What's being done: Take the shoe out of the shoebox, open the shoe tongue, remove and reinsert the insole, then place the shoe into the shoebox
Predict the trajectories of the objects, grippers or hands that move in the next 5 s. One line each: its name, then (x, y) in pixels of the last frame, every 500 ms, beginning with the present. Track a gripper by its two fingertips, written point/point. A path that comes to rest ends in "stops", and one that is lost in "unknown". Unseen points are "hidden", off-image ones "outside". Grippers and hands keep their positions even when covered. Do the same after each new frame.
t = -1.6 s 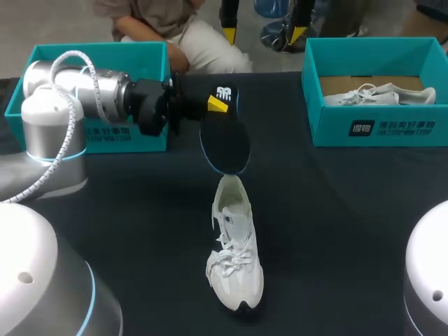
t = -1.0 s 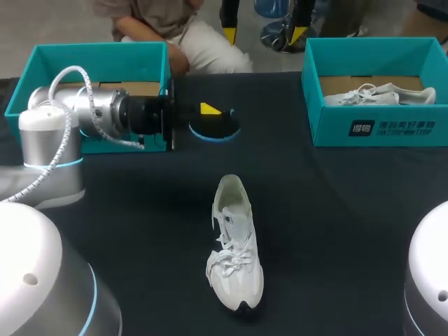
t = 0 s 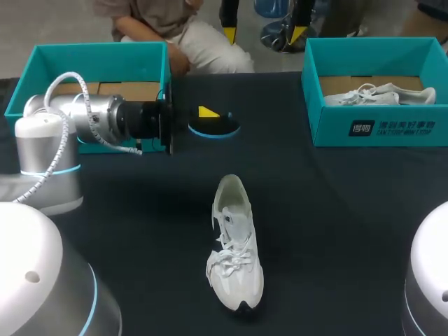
black and blue insole: (215, 124) (215, 116) (214, 107) (213, 108) (215, 103) (220, 100) (221, 102) (217, 106) (226, 105) (229, 106) (230, 106)
robot's left gripper: (217, 118)/(217, 121) (217, 130)/(217, 132) (216, 125)/(216, 127) (215, 124)/(215, 127) (218, 122)/(217, 124) (220, 121)/(219, 121) (221, 119)/(221, 119) (217, 117)/(216, 116) (225, 111)/(225, 109) (230, 107)/(230, 105) (230, 108)/(230, 106)

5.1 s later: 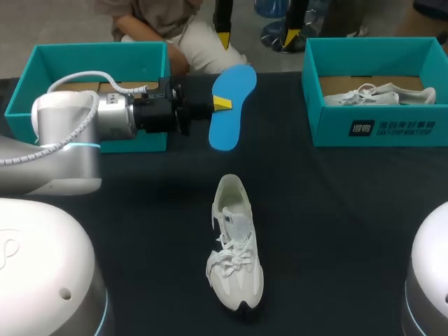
black and blue insole: (230, 106) (230, 106) (230, 106) (229, 104) (227, 100) (225, 97) (222, 94) (220, 92) (220, 94) (221, 100) (223, 106)
robot's left gripper: (231, 108)/(230, 106) (230, 108)/(230, 106) (231, 108)/(230, 106) (232, 106)/(232, 105) (218, 112)/(218, 112) (221, 117)/(221, 117) (220, 118)/(220, 118) (218, 112)/(217, 113) (217, 126)/(216, 128) (218, 126)/(217, 128) (218, 121)/(217, 124)
robot's right gripper: (227, 48)/(279, 45) (226, 38)/(280, 37) (233, 40)/(286, 40) stops

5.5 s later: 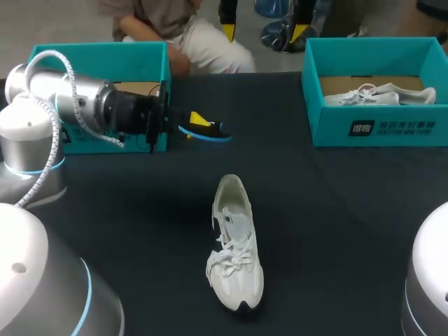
black and blue insole: (206, 132) (209, 141) (208, 143) (204, 151) (198, 150) (202, 136) (206, 122) (209, 111) stops
robot's left gripper: (208, 127)/(207, 130) (211, 132)/(210, 134) (210, 132)/(209, 135) (209, 134)/(208, 137) (204, 127)/(203, 129) (212, 110)/(212, 112) (214, 94)/(214, 96) stops
robot's right gripper: (233, 40)/(286, 40) (233, 40)/(287, 40) (233, 40)/(286, 40) (233, 40)/(287, 40) (233, 40)/(287, 40) (233, 40)/(287, 40) (233, 40)/(287, 40) (233, 40)/(287, 40) (227, 34)/(280, 37) (238, 47)/(283, 62) (244, 42)/(276, 70)

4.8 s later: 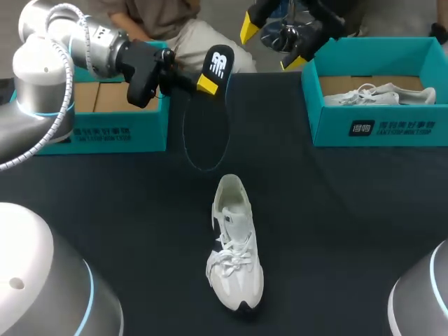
robot's right gripper: (244, 42)/(280, 65) (245, 47)/(276, 77) (245, 46)/(277, 76) (245, 45)/(277, 76) (250, 44)/(278, 72) (255, 49)/(275, 75) (261, 71)/(278, 95) (261, 82)/(275, 103) (237, 78)/(250, 101) (215, 89)/(228, 112) (199, 94)/(208, 111)

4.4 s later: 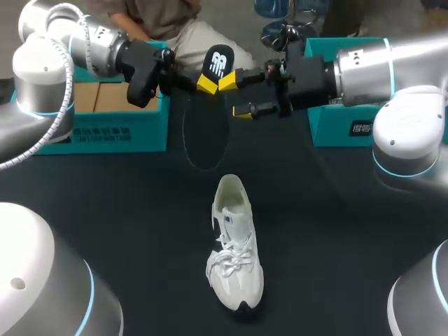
black and blue insole: (209, 111) (209, 108) (210, 106) (210, 103) (211, 105) (214, 107) (223, 109) (229, 110) stops
robot's left gripper: (215, 91)/(214, 93) (215, 91)/(214, 93) (215, 91)/(214, 93) (215, 91)/(215, 93) (215, 91)/(215, 93) (214, 85)/(213, 96) (192, 83)/(186, 113) (185, 83)/(178, 114) (185, 83)/(178, 114) (179, 97)/(158, 128) (152, 121)/(121, 150)
robot's right gripper: (219, 87)/(232, 110) (200, 92)/(210, 112) (203, 104)/(204, 107) (204, 103)/(206, 108) (206, 107)/(207, 108) (207, 105)/(208, 106) (221, 106)/(221, 107) (226, 109)/(226, 110) stops

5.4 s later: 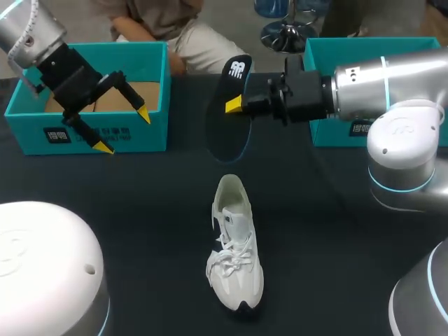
black and blue insole: (230, 111) (230, 111) (230, 111) (230, 111) (230, 111) (230, 111) (233, 110) (237, 127) (238, 144) (237, 150) (238, 150)
robot's left gripper: (147, 123)/(114, 150) (146, 124)/(114, 152) (136, 141)/(105, 169) (106, 153)/(81, 181) (83, 159)/(57, 187) (75, 168)/(47, 195) stops
robot's right gripper: (226, 109)/(226, 110) (226, 109)/(226, 110) (226, 109)/(226, 110) (226, 109)/(226, 110) (226, 109)/(226, 110) (226, 109)/(226, 110) (227, 108)/(228, 109) (235, 121)/(236, 122) (234, 144)/(235, 145) stops

